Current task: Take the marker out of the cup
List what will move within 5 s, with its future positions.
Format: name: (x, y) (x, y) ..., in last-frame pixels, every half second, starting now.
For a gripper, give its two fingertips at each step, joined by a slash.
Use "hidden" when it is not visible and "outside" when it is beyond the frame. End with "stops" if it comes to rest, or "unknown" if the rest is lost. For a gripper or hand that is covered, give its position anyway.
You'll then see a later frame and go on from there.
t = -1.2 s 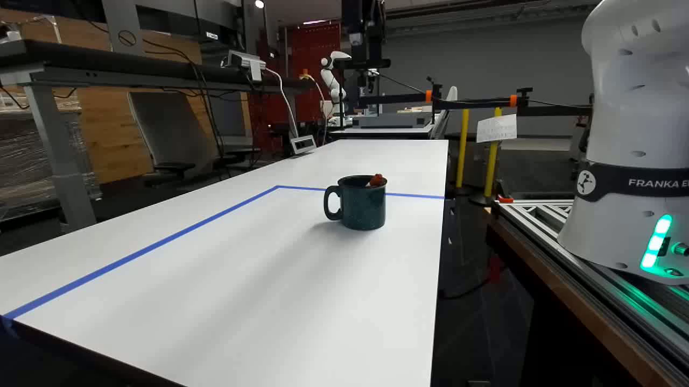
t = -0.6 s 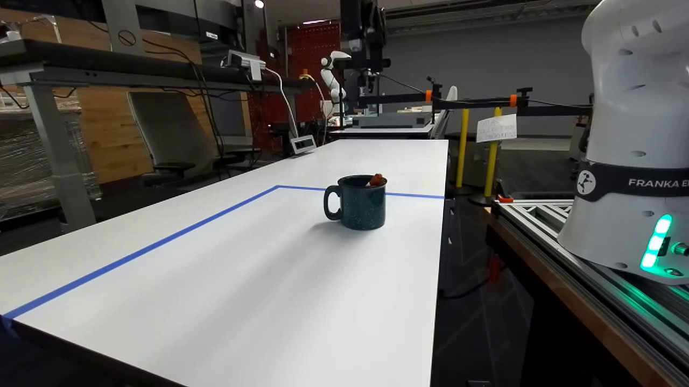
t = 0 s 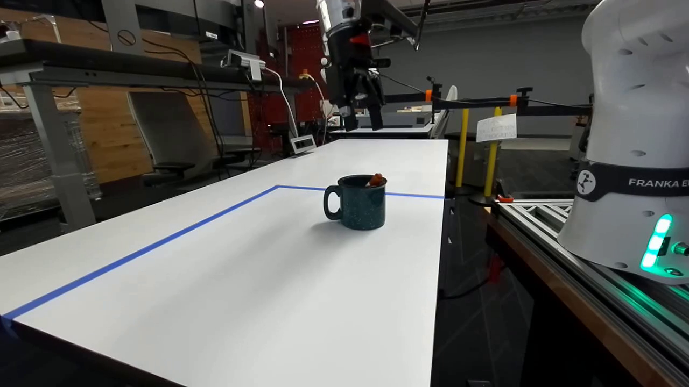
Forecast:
red-capped marker: (364, 193) (364, 193) (364, 193) (364, 193) (364, 193) (364, 193) (364, 193) (364, 193) (366, 189) (363, 178) (345, 161)
gripper: (378, 130)/(354, 131) (368, 153)/(342, 157) (374, 151)/(345, 158) (368, 152)/(340, 158) (369, 155)/(341, 161) (373, 167)/(350, 174) (371, 177)/(363, 180) (375, 183)/(366, 187) (376, 191)/(372, 193) (386, 175)/(382, 176) (377, 144)/(373, 143)

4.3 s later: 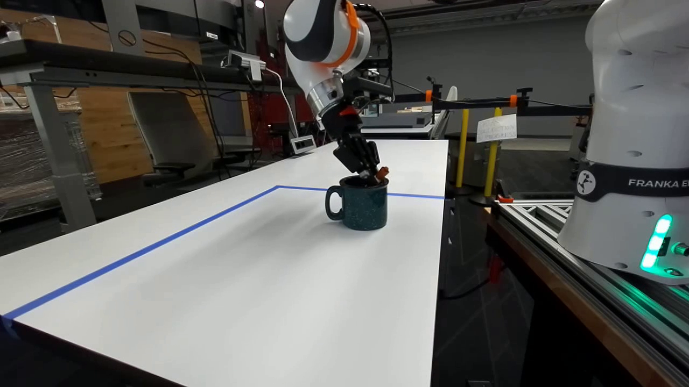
red-capped marker: (368, 184) (351, 167) (334, 150) (325, 161) (323, 186) (323, 197) (315, 203) (298, 213) (284, 219) (277, 222) (272, 223)
gripper: (380, 185)/(376, 187) (387, 152)/(383, 152) (348, 141)/(344, 140) (329, 163)/(324, 163) (331, 192)/(326, 192) (330, 199)/(325, 200) (333, 200)/(320, 203) (337, 185)/(316, 192) (337, 158)/(319, 165) (341, 140)/(328, 147) (342, 128)/(331, 133)

